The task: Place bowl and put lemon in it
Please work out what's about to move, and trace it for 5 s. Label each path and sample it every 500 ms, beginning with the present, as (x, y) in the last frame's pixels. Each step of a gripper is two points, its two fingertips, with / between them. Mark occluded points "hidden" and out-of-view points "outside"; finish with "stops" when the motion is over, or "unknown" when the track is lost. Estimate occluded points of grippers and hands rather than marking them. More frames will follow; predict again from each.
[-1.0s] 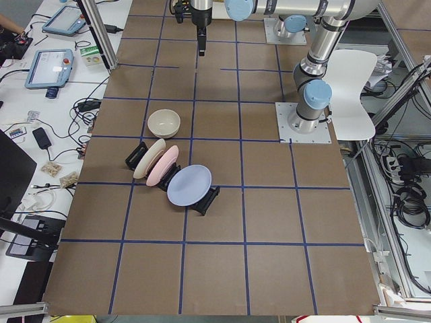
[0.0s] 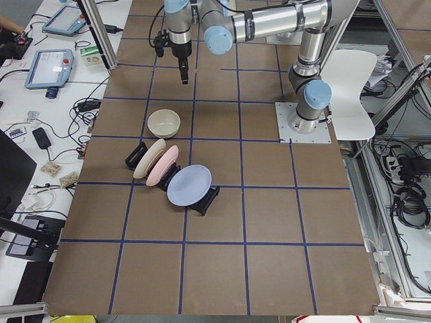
cream bowl: (164, 123) (164, 123) (164, 123) (164, 122) (165, 121) (166, 120) (174, 99) (184, 73) (188, 66) (192, 63) (193, 62)
left gripper: (185, 84)/(185, 81) (173, 108)/(173, 103) (161, 132)/(162, 126) (159, 136)/(161, 130) (160, 135)/(161, 130) (161, 134)/(162, 131) (169, 112)/(169, 109) (179, 84)/(180, 82) (184, 77)/(184, 75) (187, 73)/(188, 71) (186, 73)/(187, 70)

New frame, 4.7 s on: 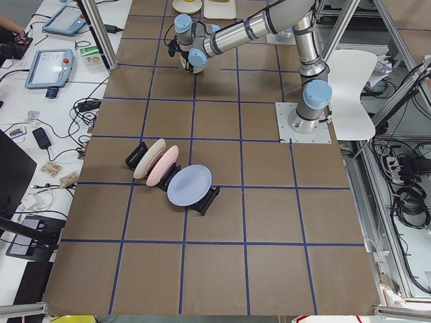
yellow lemon: hidden hidden hidden hidden (194, 53) (194, 57) (195, 62) stops
left gripper: (189, 72)/(189, 70) (185, 73)/(186, 70) (185, 71)/(185, 67) (191, 65)/(191, 61) (195, 62)/(195, 58) stops
right gripper: outside outside outside outside (193, 55)/(193, 51) (194, 59)/(194, 55) (195, 63)/(195, 58) (195, 55)/(195, 50) (196, 47)/(196, 41) (196, 43)/(196, 38) (196, 41)/(196, 36)

